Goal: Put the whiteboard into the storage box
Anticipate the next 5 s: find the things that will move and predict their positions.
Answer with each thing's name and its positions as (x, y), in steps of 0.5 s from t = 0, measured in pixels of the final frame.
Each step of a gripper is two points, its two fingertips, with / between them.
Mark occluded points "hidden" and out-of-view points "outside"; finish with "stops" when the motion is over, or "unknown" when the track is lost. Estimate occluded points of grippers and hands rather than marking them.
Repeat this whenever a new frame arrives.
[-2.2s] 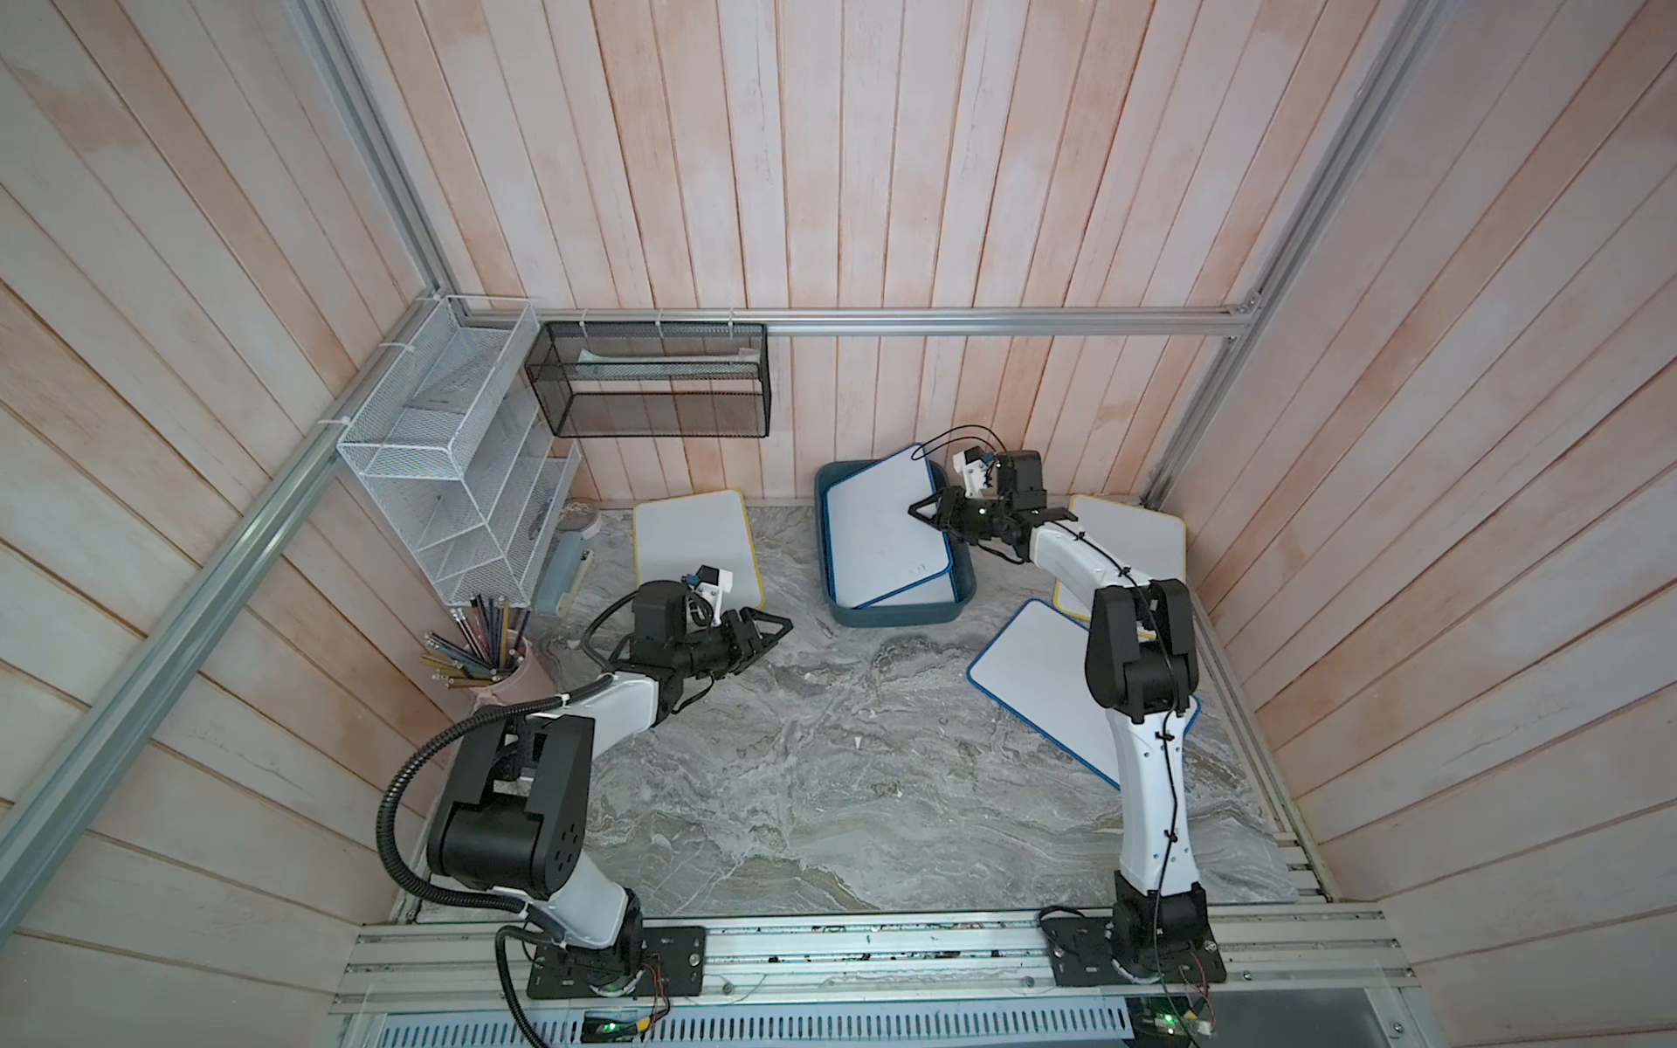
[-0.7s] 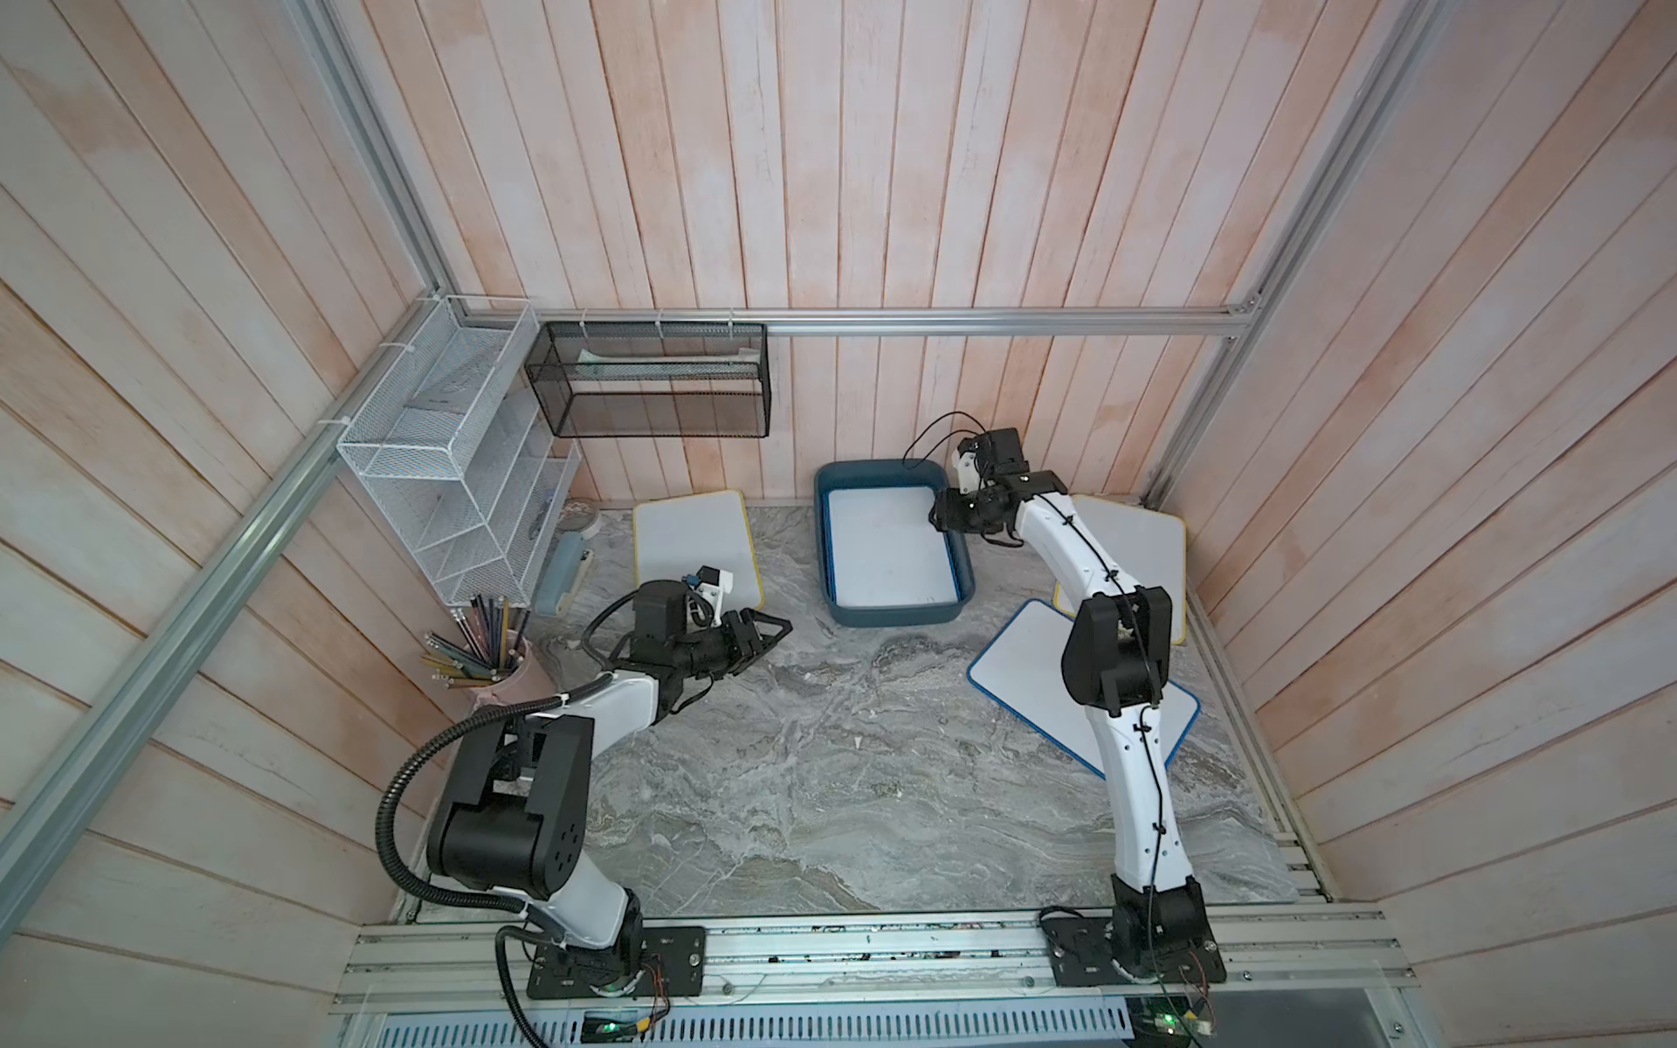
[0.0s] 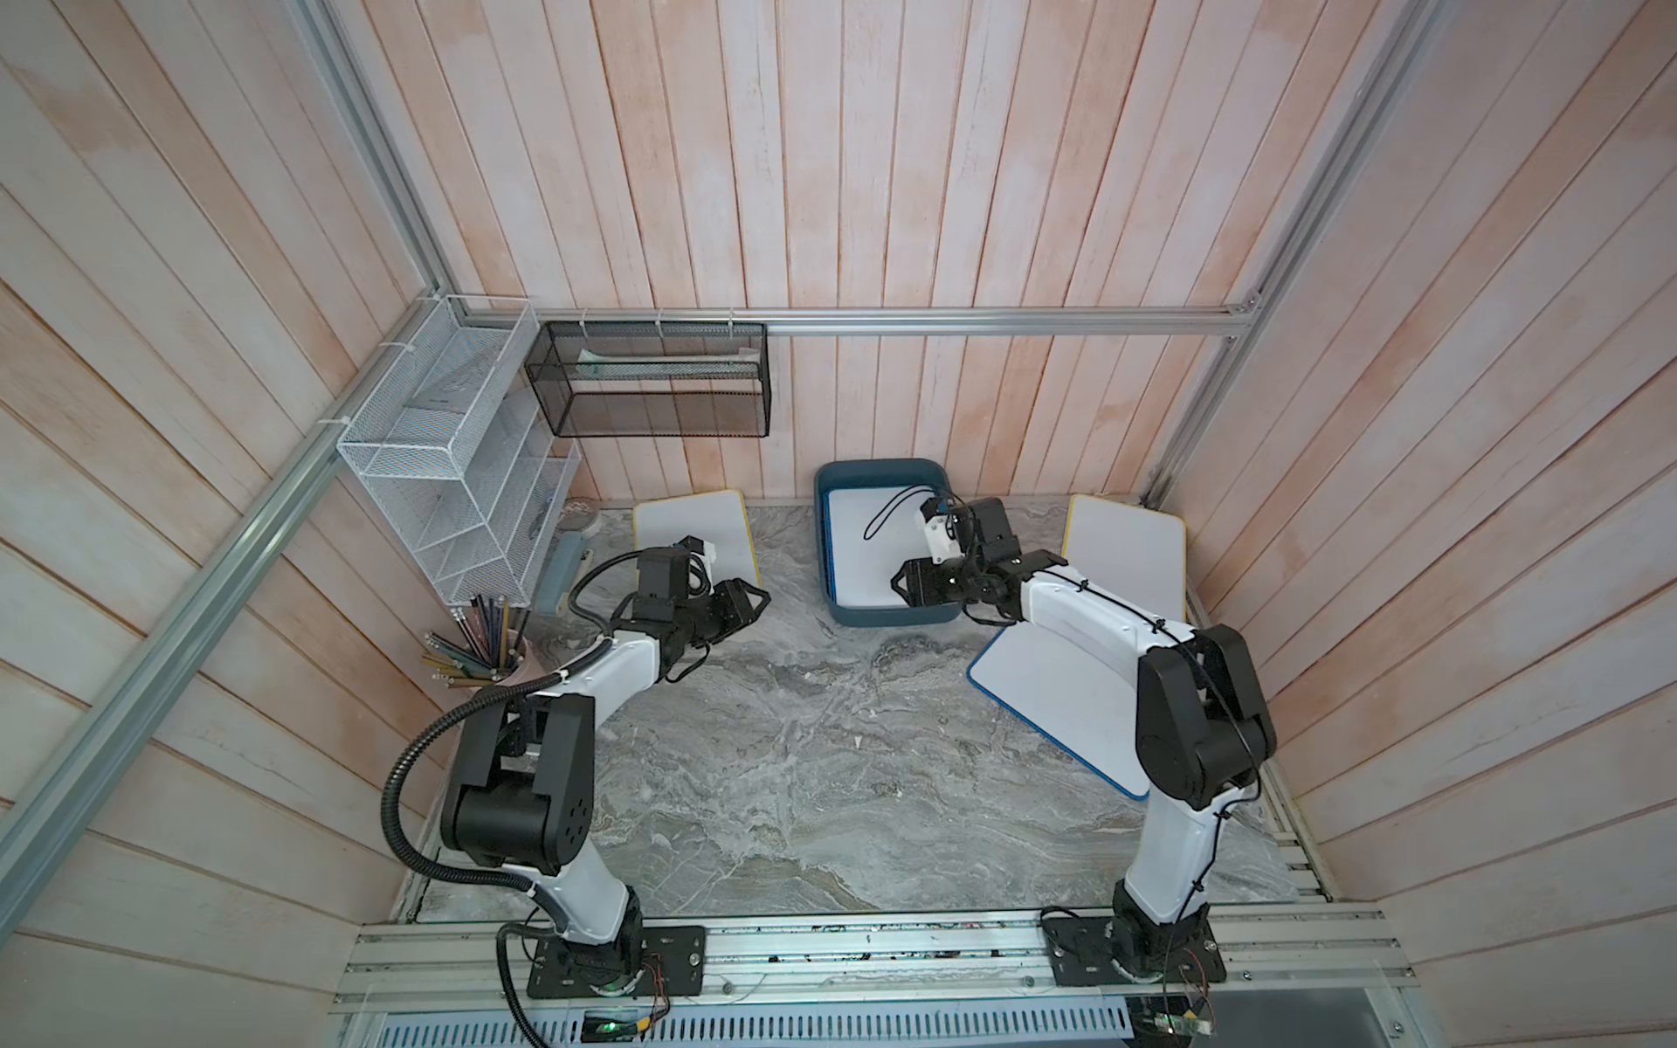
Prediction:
yellow-framed whiteboard: (694, 555) (694, 555) (694, 555) (694, 555) (698, 569) (705, 595) (742, 660) (776, 736) stops
robot's left gripper: (747, 610)/(768, 597) (717, 605)/(742, 593) (704, 615)/(730, 605) (700, 592)/(726, 583) (704, 604)/(730, 596) (727, 656)/(754, 646) (776, 723)/(804, 716) (795, 807)/(828, 806) (716, 735)/(751, 723) (674, 755)/(701, 730) (697, 763)/(719, 737)
robot's right gripper: (893, 582)/(921, 578) (902, 589)/(929, 584) (901, 604)/(928, 600) (887, 596)/(914, 591) (888, 598)/(916, 593) (888, 599)/(914, 594) (879, 607)/(905, 602) (868, 612)/(893, 608) (836, 638)/(860, 631) (830, 679)/(853, 673) (821, 695)/(844, 696)

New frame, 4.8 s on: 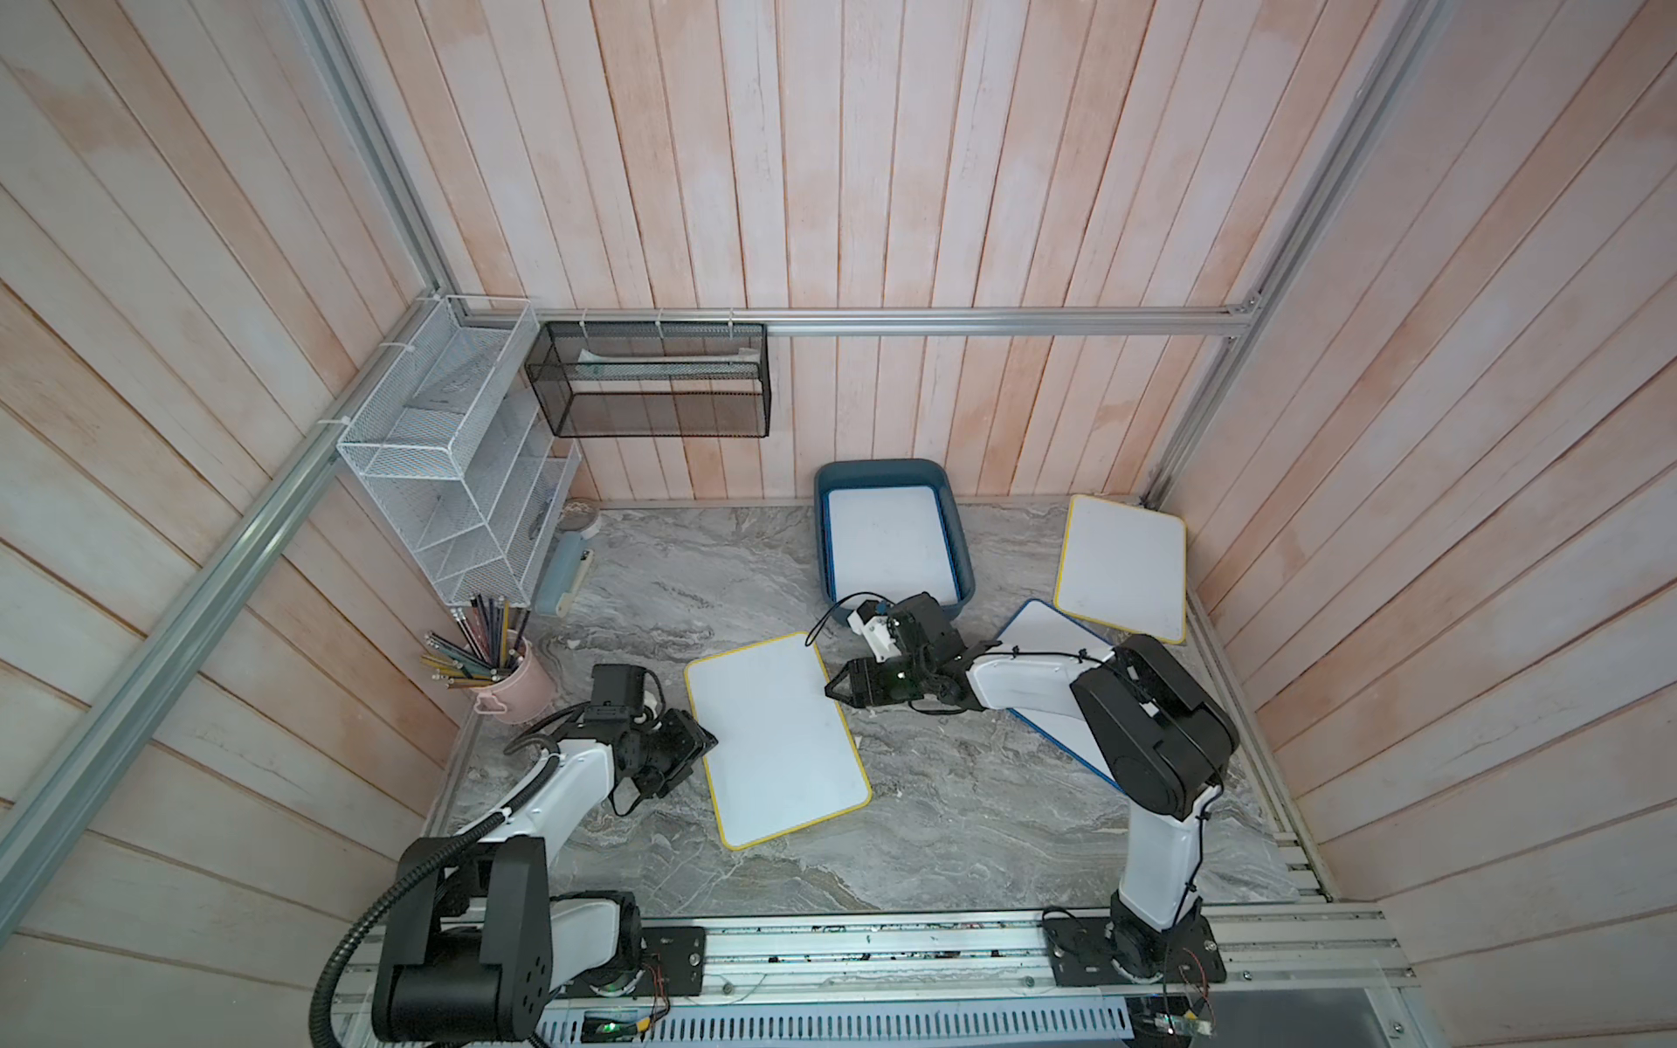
yellow-framed whiteboard: (776, 736) (775, 737) (773, 738) (776, 730) (774, 720) (771, 704) (770, 694) stops
robot's left gripper: (691, 767)/(715, 741) (699, 760)/(722, 735) (698, 754)/(722, 730) (703, 742)/(725, 719) (702, 733)/(724, 711) (703, 732)/(725, 709) (708, 727)/(729, 705) (709, 727)/(730, 704) stops
robot's right gripper: (826, 691)/(849, 689) (818, 695)/(839, 701) (813, 693)/(833, 701) (821, 683)/(836, 696) (823, 668)/(834, 682) (818, 647)/(825, 661) (818, 631)/(821, 645) (816, 621)/(816, 637) (815, 618)/(814, 633) (798, 635)/(798, 653) (802, 642)/(802, 659)

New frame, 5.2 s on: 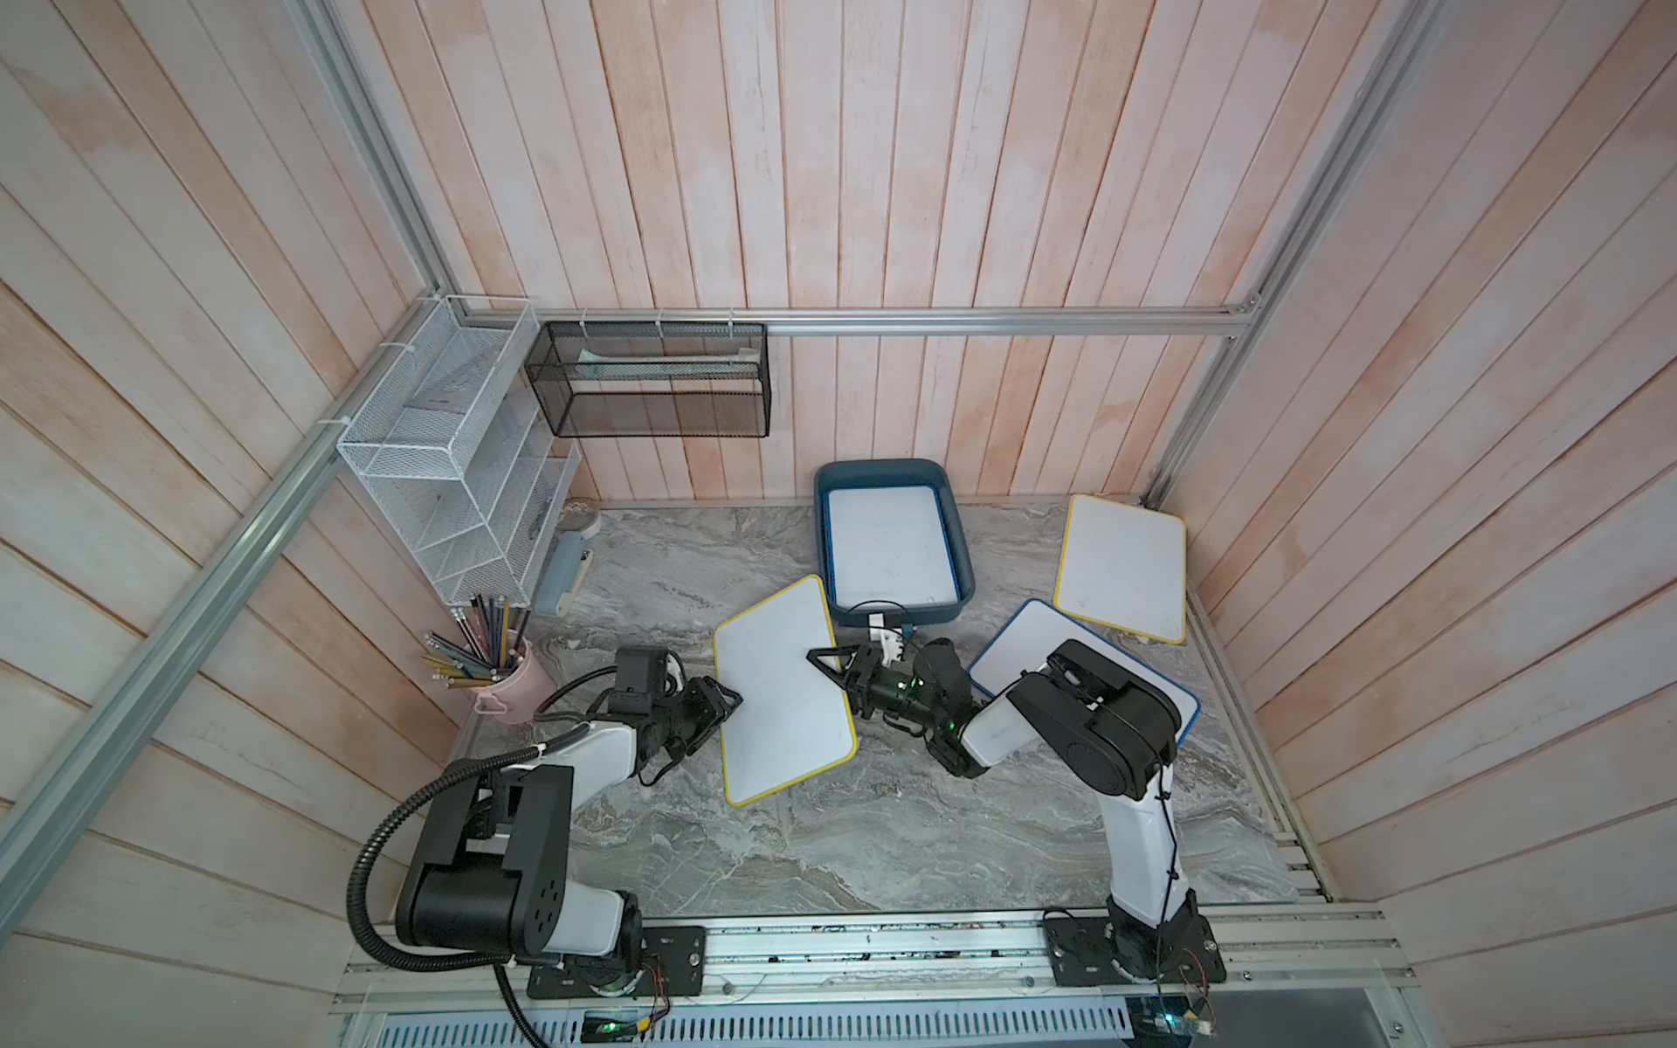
yellow-framed whiteboard: (783, 689) (792, 691) (797, 692) (799, 694) (799, 693) (801, 683) (809, 655) (822, 630) (821, 614) (831, 600) (844, 589)
robot's left gripper: (721, 722)/(742, 701) (726, 722)/(747, 701) (730, 721)/(751, 701) (732, 721)/(753, 701) (732, 722)/(752, 701) (725, 730)/(745, 708) (733, 707)/(748, 686) (742, 656)/(753, 641) (751, 630)/(758, 618) (757, 615)/(763, 604) (767, 616)/(772, 604)
robot's right gripper: (808, 656)/(811, 671) (818, 663)/(824, 674) (822, 664)/(828, 672) (827, 669)/(836, 678) (838, 672)/(839, 672) (837, 667)/(838, 669) (850, 635)/(851, 636) (866, 613)/(867, 614) (867, 598)/(867, 599) (882, 586)/(883, 587) (893, 583)/(893, 584)

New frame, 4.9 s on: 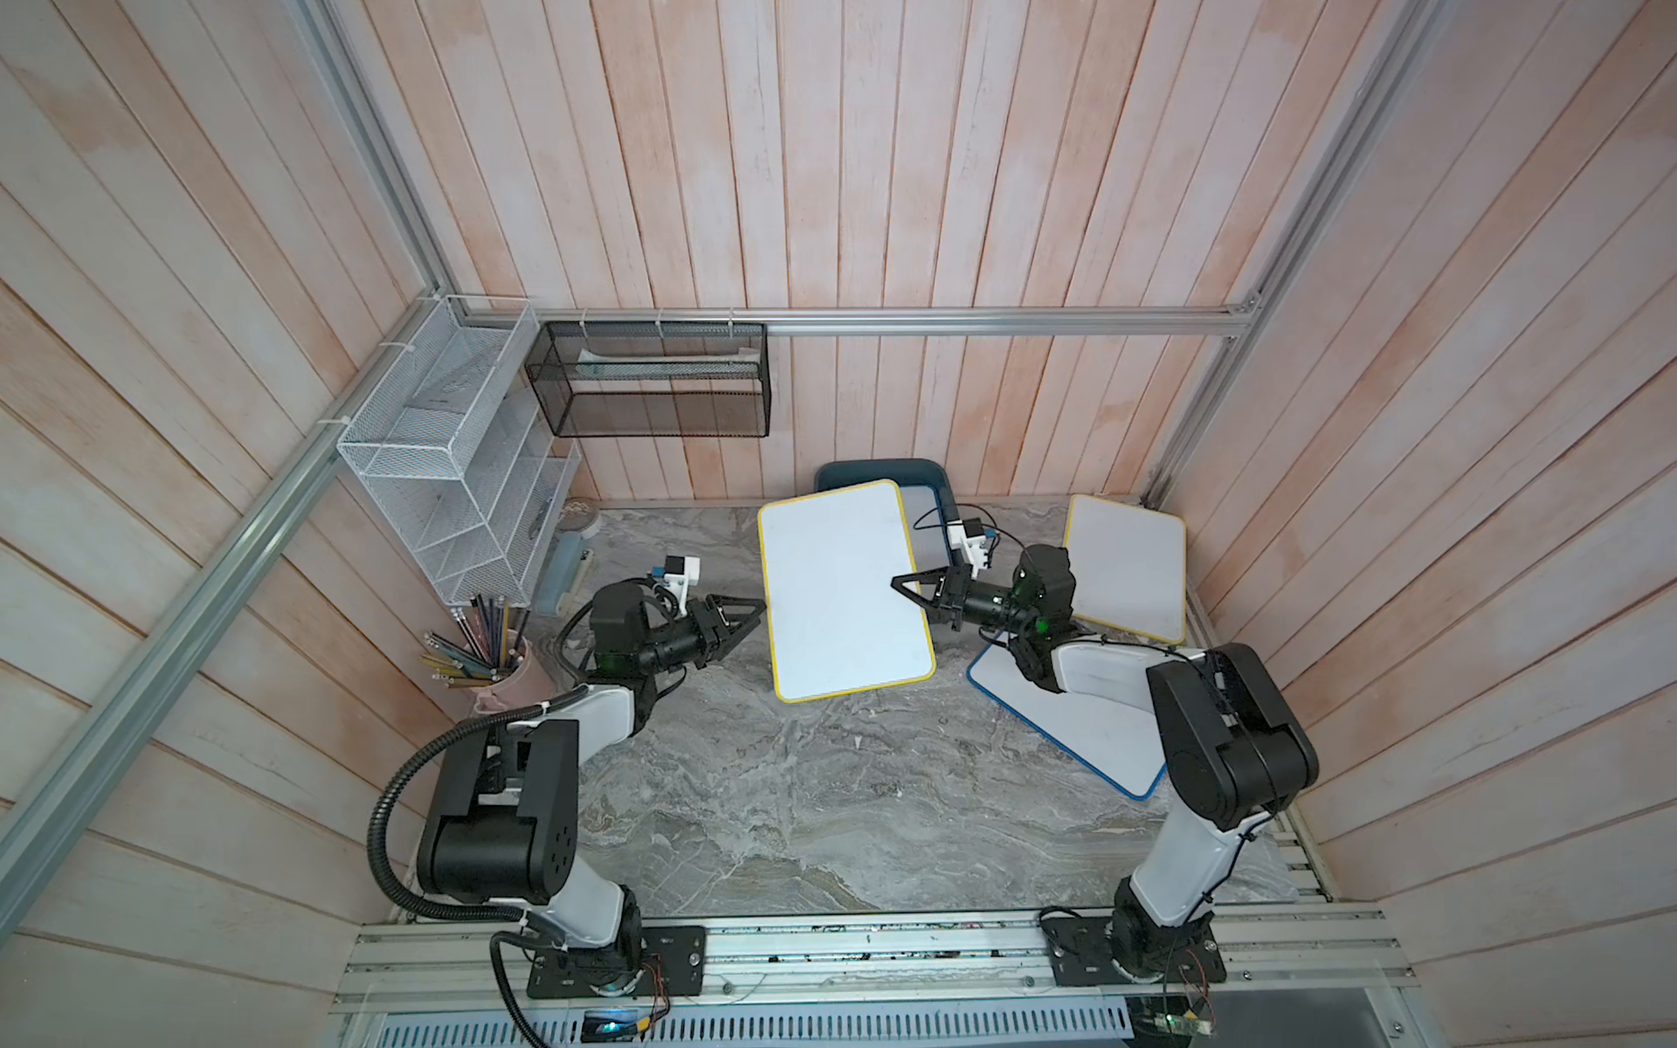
yellow-framed whiteboard: (844, 589) (846, 588) (847, 583) (843, 571) (844, 556) (859, 533) (872, 520) (882, 525) (890, 530) stops
robot's left gripper: (758, 617)/(764, 605) (784, 598)/(785, 597) (789, 589)/(789, 588) (785, 571)/(785, 569) (793, 554)/(794, 552) (817, 522)/(818, 521) (829, 508)/(830, 507) (848, 518)/(848, 516) (852, 518)/(853, 517) stops
robot's right gripper: (893, 581)/(893, 582) (895, 579)/(895, 580) (911, 584)/(911, 590) (952, 579)/(953, 586) (960, 599)/(962, 605) (985, 600)/(986, 606) (989, 603)/(991, 610) (1002, 608)/(1005, 615) stops

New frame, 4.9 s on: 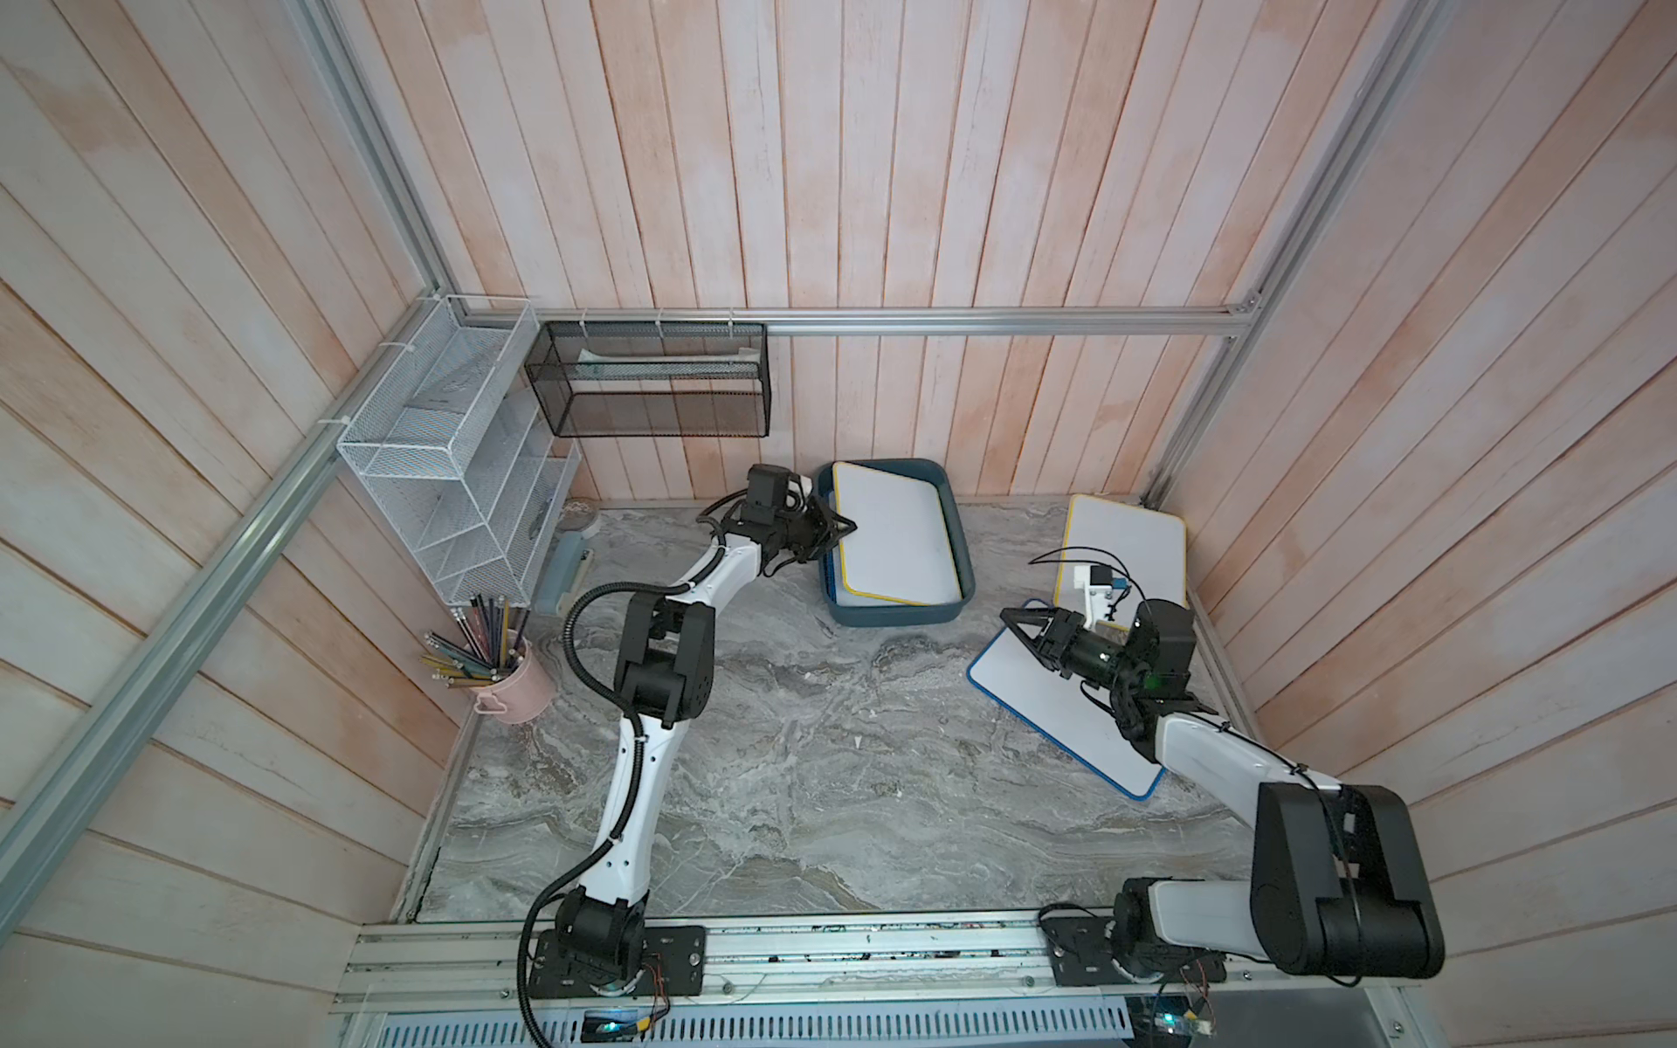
blue-framed whiteboard: (1082, 697) (1082, 697) (1082, 697) (1082, 697) (1082, 697) (1082, 697) (1058, 704) (965, 737) (912, 761) (901, 765) (894, 765)
robot's left gripper: (852, 528)/(856, 523) (839, 537)/(856, 522) (825, 520)/(851, 503) (819, 577)/(847, 561) (838, 642)/(866, 631) (858, 672)/(886, 665) (897, 686)/(925, 683) (879, 700)/(907, 694) (811, 709)/(842, 698) (802, 750)/(834, 738) (814, 751)/(843, 738)
robot's right gripper: (1004, 612)/(1008, 619) (1004, 616)/(1008, 623) (1019, 612)/(1024, 620) (1066, 619)/(1077, 629) (1090, 639)/(1108, 648) (1126, 647)/(1145, 658) (1102, 658)/(1119, 670) (1013, 694)/(1029, 703) (962, 738)/(978, 748) (959, 726)/(975, 734) (942, 725)/(956, 734)

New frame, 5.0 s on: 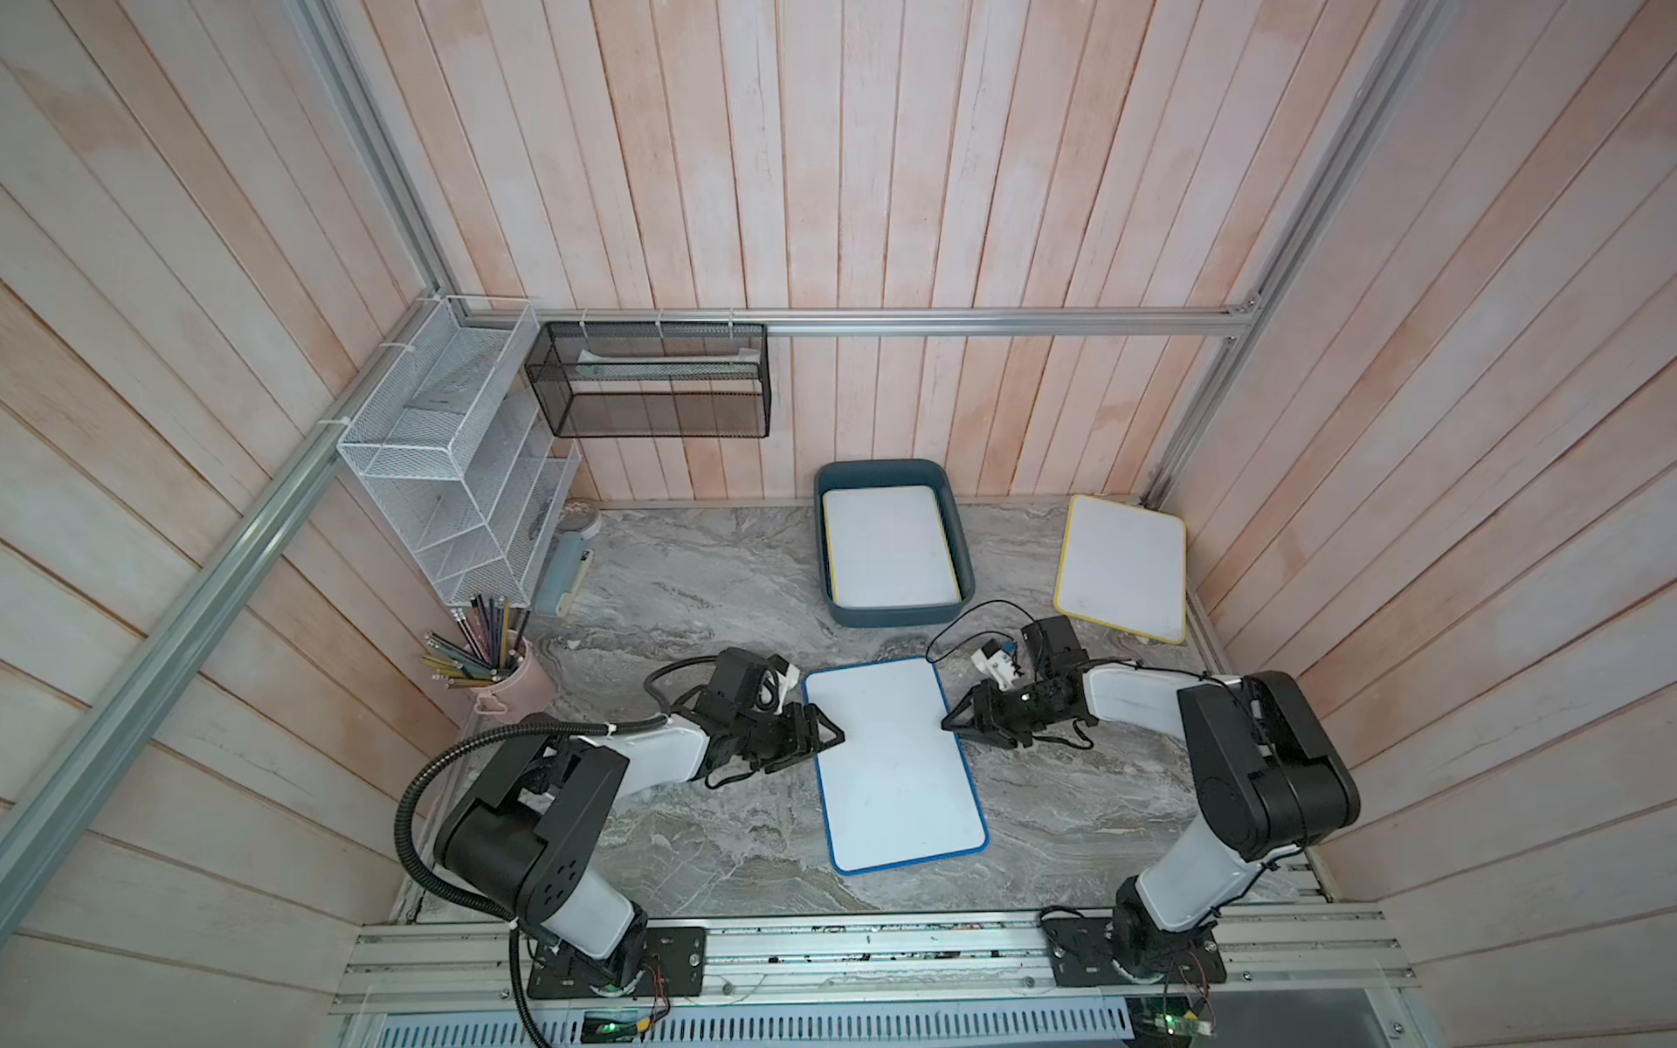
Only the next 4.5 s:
robot's right gripper: (942, 725)/(956, 734) (924, 700)/(933, 711) (950, 705)/(964, 714) (941, 722)/(953, 732) (935, 718)/(945, 732) (915, 712)/(922, 725) (932, 707)/(944, 719) (954, 715)/(967, 728) (953, 716)/(965, 729) (949, 691)/(956, 707)

